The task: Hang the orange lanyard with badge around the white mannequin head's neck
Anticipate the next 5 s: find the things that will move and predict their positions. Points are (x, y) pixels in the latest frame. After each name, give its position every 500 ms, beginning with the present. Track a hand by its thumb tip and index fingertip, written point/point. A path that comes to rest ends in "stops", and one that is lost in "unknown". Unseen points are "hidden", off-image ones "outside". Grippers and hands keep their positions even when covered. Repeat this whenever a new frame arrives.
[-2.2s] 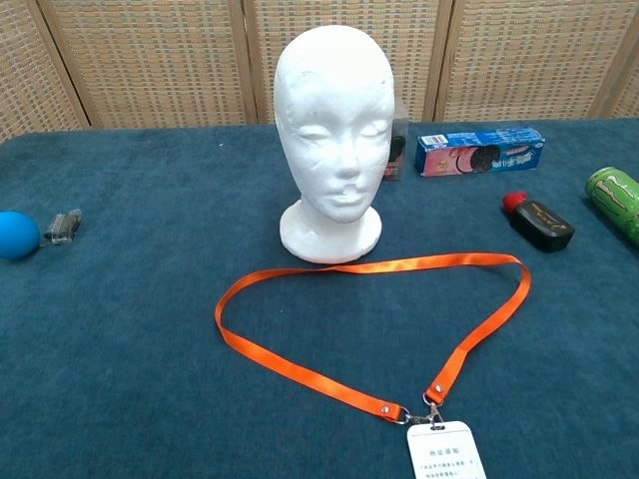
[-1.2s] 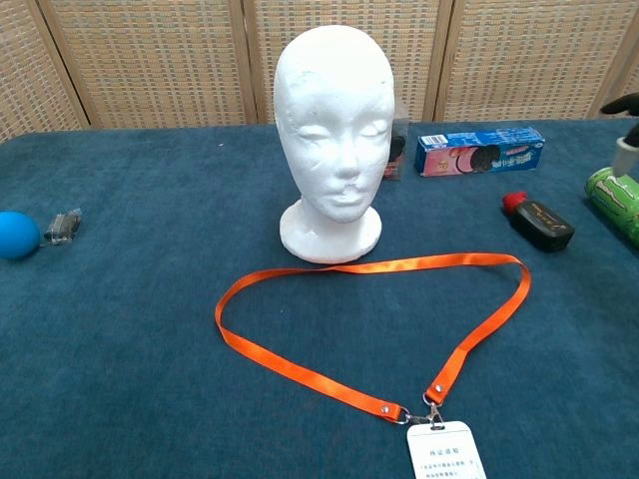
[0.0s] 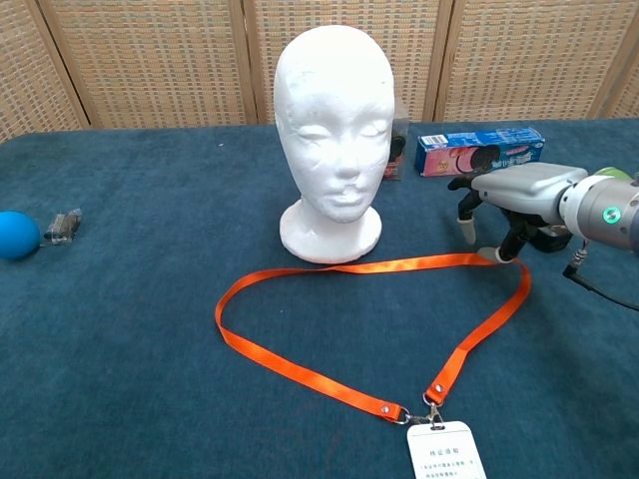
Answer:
left robot hand: outside outside outside outside (101, 257)/(136, 192) (188, 269)/(215, 216) (246, 296)/(266, 251) (256, 287)/(271, 261) (258, 277)/(269, 267) (262, 276)/(269, 273) (257, 270)/(263, 269)
right robot hand: (479, 251)/(471, 242) (473, 258)/(469, 251) (467, 266)/(467, 260) (466, 263)/(467, 256) (461, 250)/(462, 243) (450, 245)/(451, 239) (445, 244)/(445, 238) (445, 240)/(446, 234) (445, 238)/(447, 233) (444, 237)/(446, 232) (444, 234)/(445, 228)

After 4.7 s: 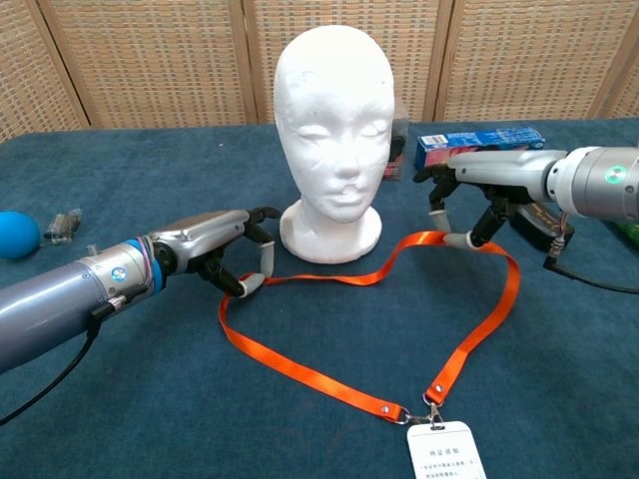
orange lanyard with white badge: (385, 352) (383, 350) (381, 329) (363, 267) (340, 198) (345, 162) (358, 179) (387, 243) stops
left robot hand: (263, 276)/(268, 275) (252, 264)/(258, 263) (235, 218)/(243, 217) (210, 118)/(218, 117) (192, 40)/(199, 37) (193, 20)/(200, 17) (209, 51)/(212, 30) (193, 84)/(191, 0) (96, 73)/(85, 0) outside outside
right robot hand: (444, 237)/(446, 232) (443, 231)/(443, 225) (439, 190)/(438, 182) (436, 82)/(434, 75) (439, 2)/(435, 0) outside outside (481, 16)/(462, 0) (597, 1)/(574, 0) (626, 92)/(634, 20) (534, 263)/(478, 242)

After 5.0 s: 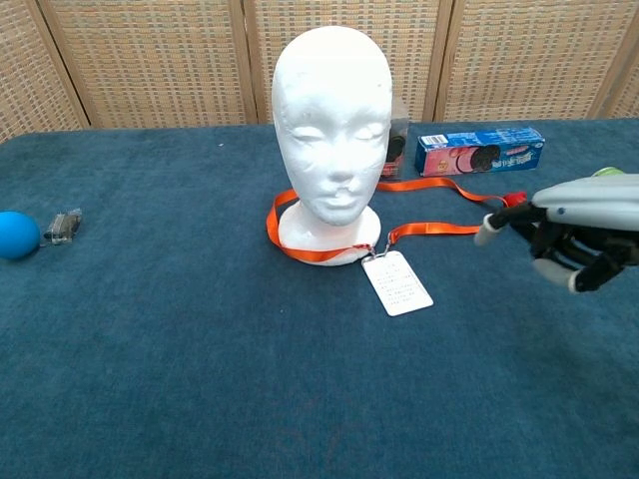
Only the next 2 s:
orange lanyard with white badge: (387, 243) (387, 243) (388, 249) (390, 283) (387, 297)
right robot hand: (534, 263)/(478, 242) (452, 289)/(416, 279) (458, 308)/(423, 302) (470, 360)/(426, 355) (469, 338)/(418, 336)

